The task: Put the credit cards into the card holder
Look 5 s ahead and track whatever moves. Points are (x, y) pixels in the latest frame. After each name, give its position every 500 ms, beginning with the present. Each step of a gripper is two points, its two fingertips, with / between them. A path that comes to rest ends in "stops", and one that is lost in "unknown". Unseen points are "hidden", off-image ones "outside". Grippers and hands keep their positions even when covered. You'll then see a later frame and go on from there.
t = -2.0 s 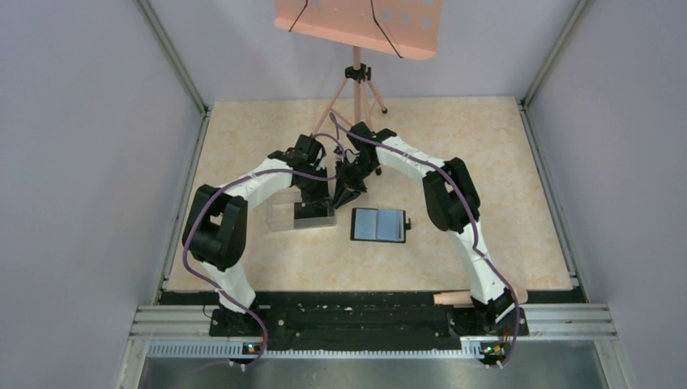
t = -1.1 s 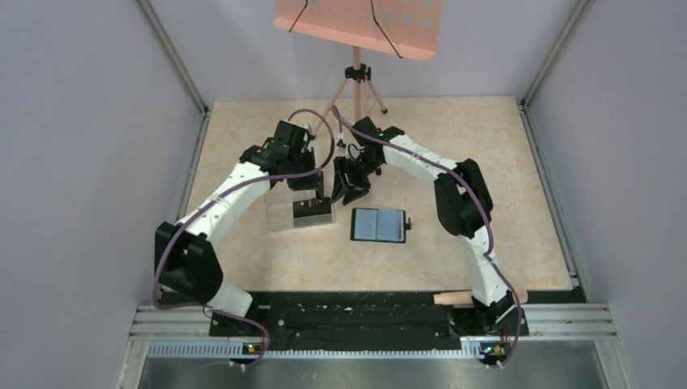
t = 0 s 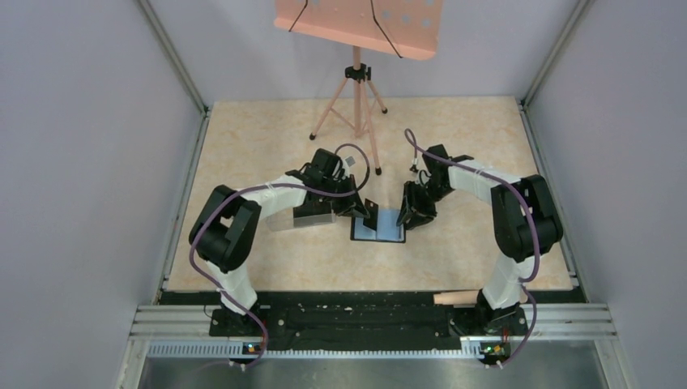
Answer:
black credit card: (370, 214) (373, 216) (375, 219) (380, 217) (379, 220) (376, 223) stops
robot's left gripper: (368, 215)/(368, 215) (367, 221)/(367, 221) (373, 220)/(373, 220) (380, 219)/(380, 219) (378, 220)/(378, 220) (373, 224)/(373, 224) (378, 222)/(378, 222) (376, 224)/(376, 224) stops
robot's right gripper: (398, 224)/(407, 227) (408, 229)/(409, 229) (410, 234)/(410, 234) stops

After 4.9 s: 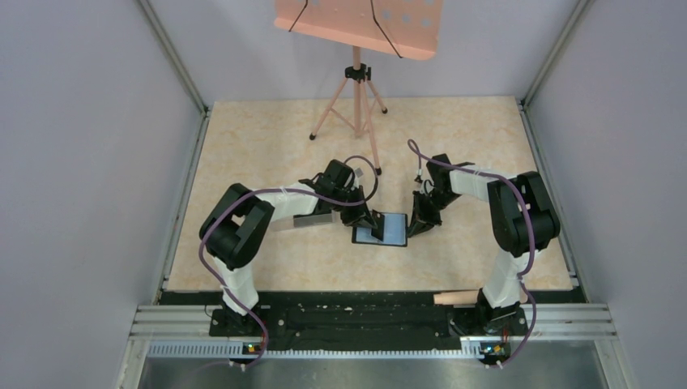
robot's left gripper: (376, 227)/(376, 227) (378, 230)/(378, 230) (377, 230)/(377, 230) (377, 229)/(377, 229) (379, 231)/(381, 230) (369, 235)/(381, 233) (374, 233)/(389, 232) (382, 235)/(396, 233) (374, 232)/(389, 232) (349, 226)/(365, 227) (350, 231)/(364, 228)
robot's right gripper: (409, 235)/(409, 235) (409, 235)/(409, 235) (408, 236)/(408, 236) (406, 238)/(407, 238) (406, 239)/(406, 239) (405, 240)/(405, 240) (405, 240)/(405, 240) (405, 240)/(405, 240) (404, 235)/(404, 235) (402, 225)/(402, 225) (396, 229)/(396, 229)

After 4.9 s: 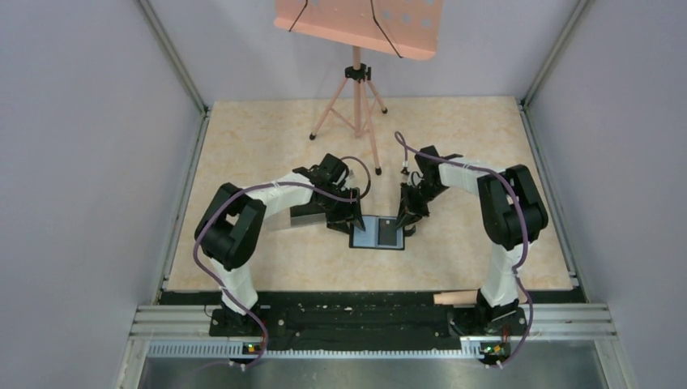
black card holder with blue sleeves: (378, 232) (378, 232) (380, 232) (387, 232) (392, 232) stops
robot's left gripper: (350, 232)/(364, 229) (342, 226)/(357, 224) (358, 227)/(372, 224) (366, 222)/(377, 219) (386, 225)/(396, 222) (389, 230)/(398, 227) (391, 231)/(392, 231) (393, 226)/(398, 225) (359, 192)/(387, 193) (320, 179)/(349, 177) (368, 204)/(384, 202)
robot's right gripper: (396, 228)/(396, 228) (397, 229)/(397, 229) (398, 230)/(398, 230) (397, 230)/(398, 230) (398, 229)/(398, 230) (408, 222)/(408, 222) (404, 214)/(404, 214) (403, 221)/(403, 221) (402, 219)/(402, 220) (401, 210)/(401, 210) (413, 214)/(413, 214)

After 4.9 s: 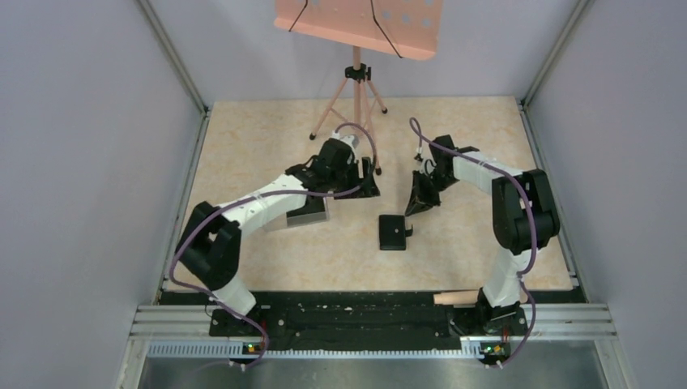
robot's left gripper: (358, 195)/(379, 193) (385, 219)/(393, 218) (390, 225)/(392, 224) (390, 226)/(392, 225) (392, 226)/(398, 224) (396, 227)/(401, 225) (395, 228)/(399, 227) stops
robot's right gripper: (407, 214)/(407, 214) (423, 226)/(423, 226) (415, 230)/(415, 230) (407, 228)/(407, 228) (406, 230)/(406, 230) (406, 230)/(406, 230) (406, 230)/(406, 230) (406, 230)/(406, 230) (403, 224)/(404, 224) stops

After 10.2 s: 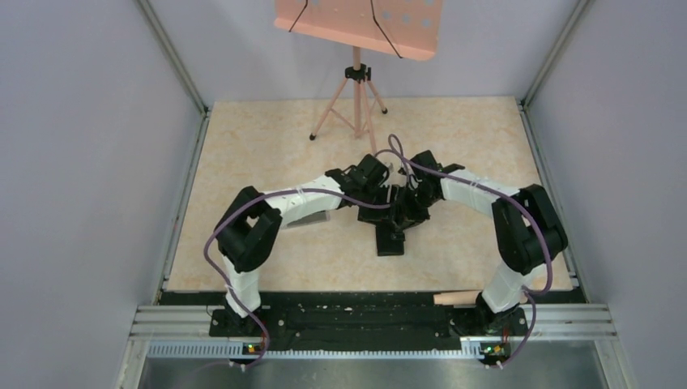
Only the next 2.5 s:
robot's left gripper: (380, 223)/(399, 224) (317, 176)/(334, 164) (246, 179)/(270, 165) (238, 202)/(266, 196) (237, 189)/(265, 185) (236, 186)/(264, 182)
robot's right gripper: (397, 229)/(398, 229) (411, 171)/(434, 178) (448, 173)/(476, 184) (469, 196)/(499, 205) (473, 180)/(503, 189) (458, 187)/(489, 189)

